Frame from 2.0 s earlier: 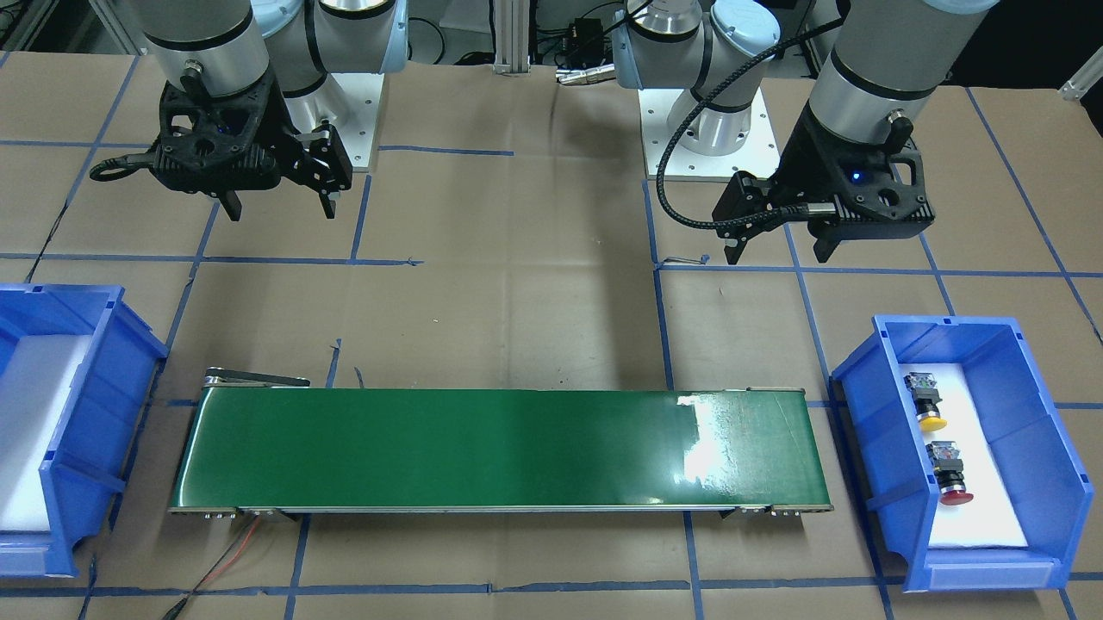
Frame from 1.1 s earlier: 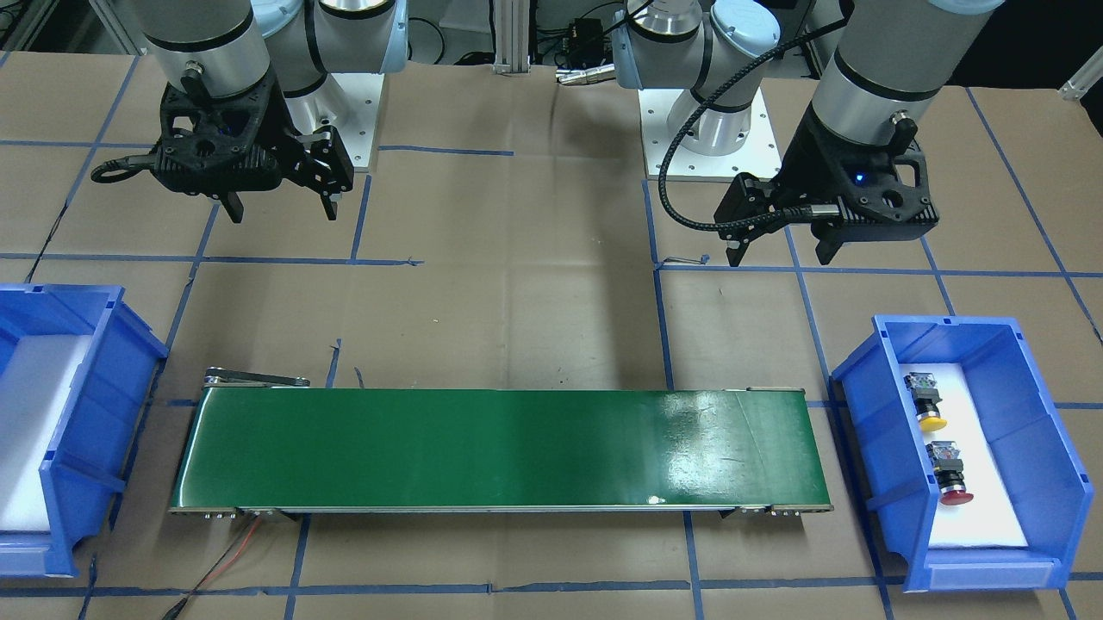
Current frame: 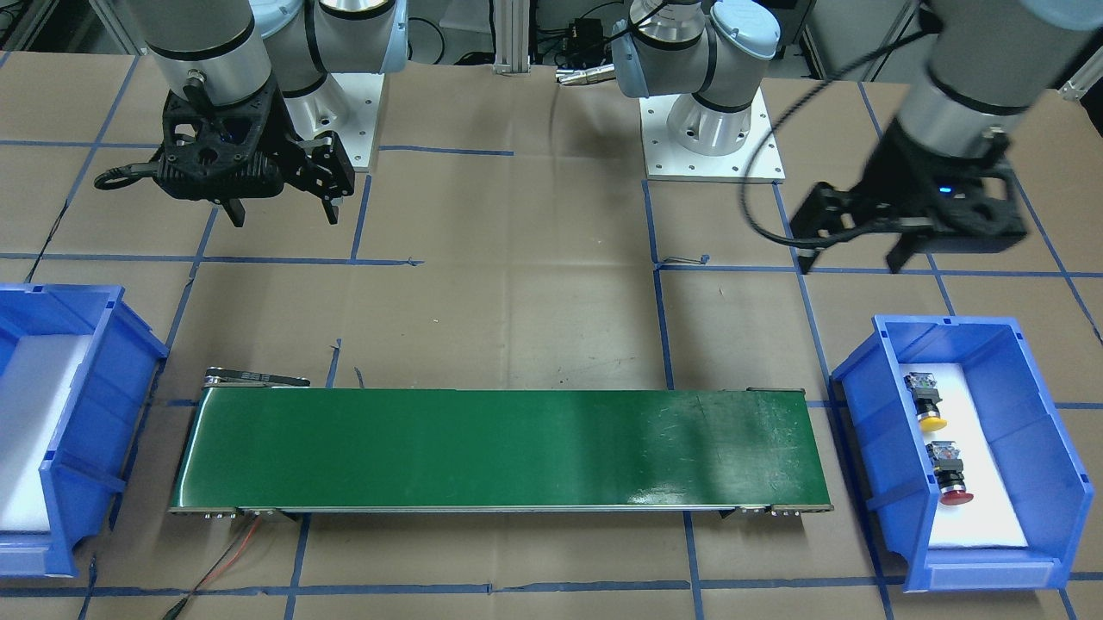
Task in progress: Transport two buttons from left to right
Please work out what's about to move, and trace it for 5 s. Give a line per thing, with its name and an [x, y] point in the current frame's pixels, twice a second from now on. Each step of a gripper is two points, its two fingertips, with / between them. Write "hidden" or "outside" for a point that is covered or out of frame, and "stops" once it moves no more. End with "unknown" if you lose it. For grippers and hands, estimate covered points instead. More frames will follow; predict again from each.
yellow push button: [926, 400] [926, 400] [926, 400] [926, 400] [926, 400] [929, 400] [936, 401] [943, 402] [957, 400] [936, 398] [916, 397]
robot's left gripper: [881, 269]/[800, 269] [994, 282]/[921, 286] [1033, 321]/[963, 322] [1025, 377]/[957, 374] [987, 398]/[925, 394] [950, 394]/[893, 391] [942, 396]/[892, 395] [937, 400]/[911, 400] [982, 395]/[956, 396] [1039, 364]/[1011, 365] [958, 381]/[929, 385]

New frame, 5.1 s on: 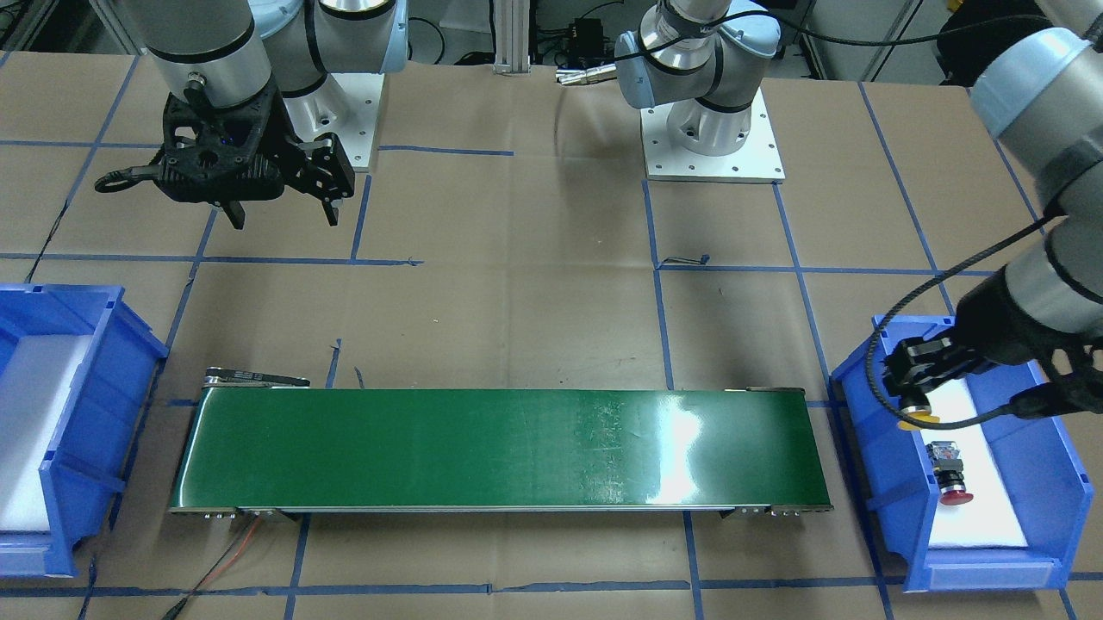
yellow push button: [910, 396] [842, 416] [773, 435] [726, 447] [707, 448] [689, 448] [670, 448] [652, 448] [634, 448] [616, 448] [597, 448]
robot's left gripper: [914, 385]/[884, 389] [783, 405]/[754, 410] [747, 436]/[719, 441] [755, 435]/[714, 442] [798, 415]/[729, 427] [843, 383]/[765, 393] [947, 397]/[871, 403] [1043, 399]/[969, 398] [1041, 425]/[972, 425] [1009, 458]/[945, 457] [977, 468]/[917, 468]

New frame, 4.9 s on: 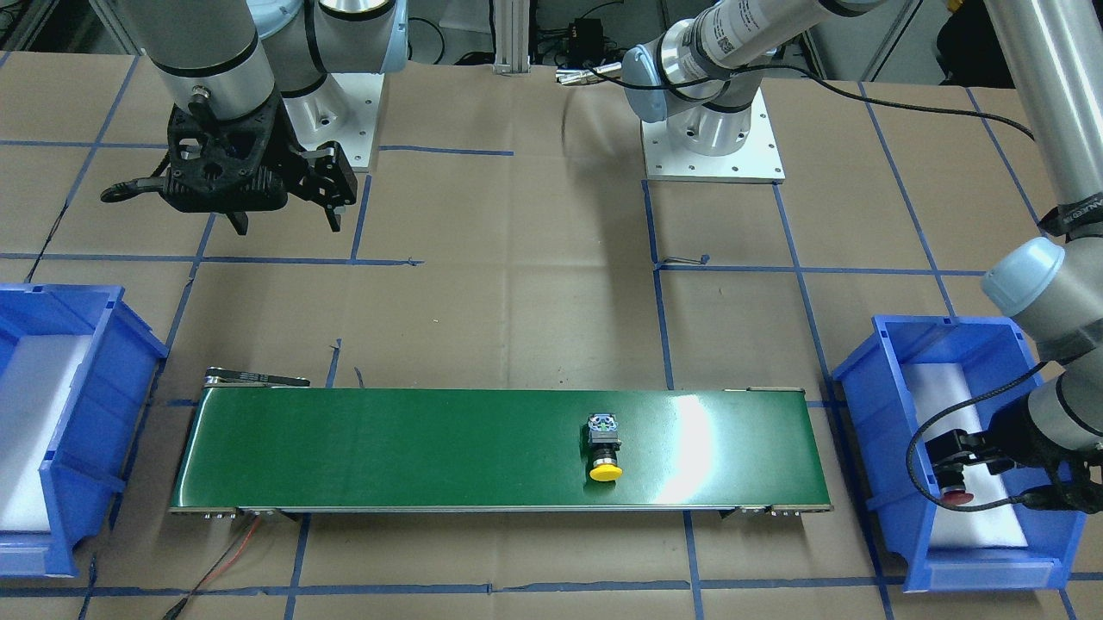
yellow push button: [603, 448] [583, 448] [563, 448] [543, 448] [524, 448] [504, 448] [484, 448] [464, 448] [445, 448] [431, 448] [409, 448]
red push button: [948, 472] [957, 472] [972, 459] [1003, 415] [1006, 387] [931, 395] [822, 403] [779, 425] [748, 441] [744, 441] [724, 440]
robot's left gripper: [983, 468]/[922, 467] [974, 469]/[918, 468] [972, 467]/[946, 467] [1004, 426]/[975, 426] [1017, 380]/[986, 378] [938, 394]/[905, 389] [827, 398]/[794, 395] [774, 425]/[744, 423] [757, 435]/[729, 433] [770, 436]/[726, 433] [817, 416]/[742, 410]
robot's right gripper: [335, 226]/[250, 229] [335, 226]/[250, 229] [334, 227]/[250, 229] [333, 228]/[248, 230] [334, 232]/[249, 235] [334, 238]/[249, 241] [334, 246]/[250, 249] [336, 250]/[251, 253] [335, 253]/[251, 255] [336, 253]/[252, 256] [338, 276]/[253, 279]

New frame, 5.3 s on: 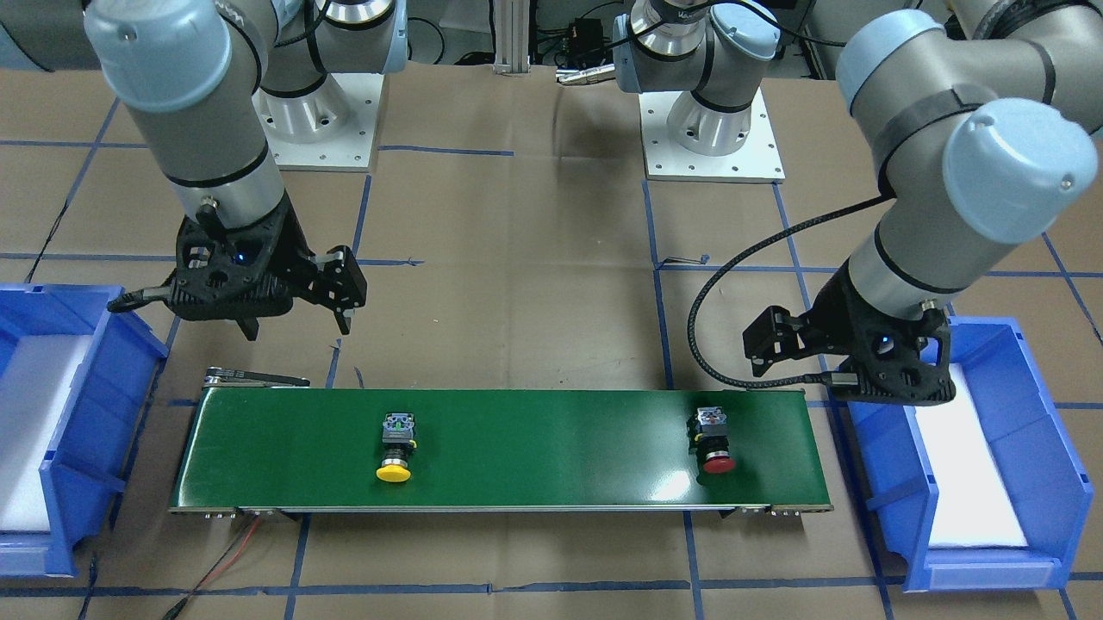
yellow push button: [396, 448] [376, 449] [359, 449] [347, 449] [336, 449] [253, 431] hidden hidden hidden [48, 365] [51, 368]
red push button: [714, 439] [694, 439] [676, 439] [657, 439] [639, 439] [621, 439] [604, 439] [587, 439] [570, 439] [552, 439] [535, 439]
robot's left gripper: [836, 377]/[756, 371] [833, 272]/[751, 265] [821, 241]/[741, 234] [812, 240]/[733, 235] stops
robot's right gripper: [344, 323]/[260, 328] [353, 421]/[272, 427] [364, 452]/[287, 458] [372, 457]/[301, 463] [349, 460]/[317, 462] [271, 443]/[242, 444] [68, 439]/[33, 442] outside [31, 395]/[2, 400] [58, 383]/[33, 384] [70, 385]/[46, 386]

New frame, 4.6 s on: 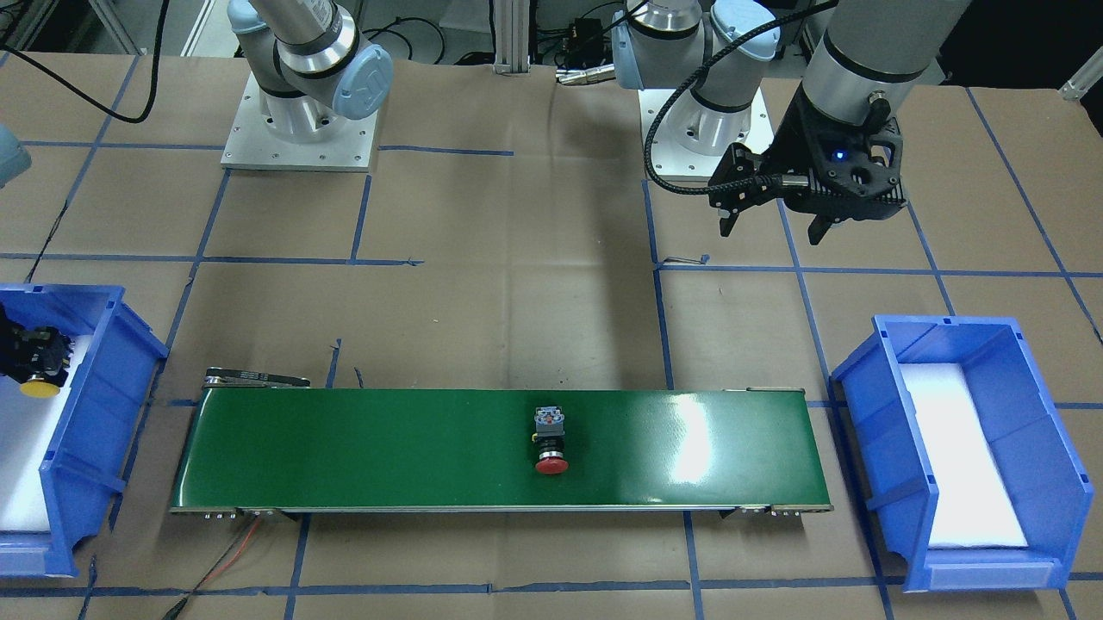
red push button: [550, 439] [533, 439] [516, 439] [499, 439] [482, 439] [464, 439] [447, 439] [430, 439] [414, 439] [397, 439] [380, 439]
robot's right gripper: [60, 382]/[36, 383] [71, 386]/[48, 387] [81, 385]/[35, 387] [42, 370]/outside [6, 345]/outside [132, 343]/[48, 331] [294, 334]/[209, 325] [322, 338]/[239, 330] [322, 341]/[239, 333] [323, 346]/[241, 338] [327, 372]/[251, 366]

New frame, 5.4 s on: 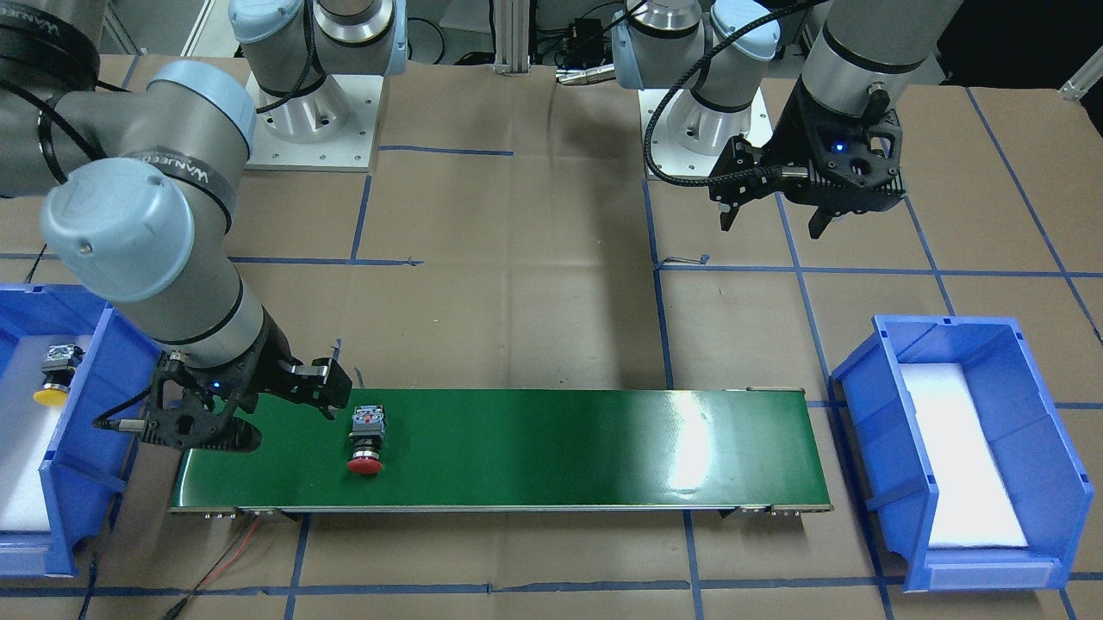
red push button: [365, 439] [349, 440] [332, 441] [284, 438] [223, 433] [171, 429] hidden hidden hidden hidden [22, 449]
robot's right gripper: [332, 408]/[258, 402] [343, 427]/[274, 422] [354, 436]/[288, 431] [349, 437]/[301, 434] [294, 435]/[261, 431] [182, 424]/[145, 421] [27, 420]/outside outside [14, 430]/outside [28, 446]/outside [45, 448]/[14, 447]

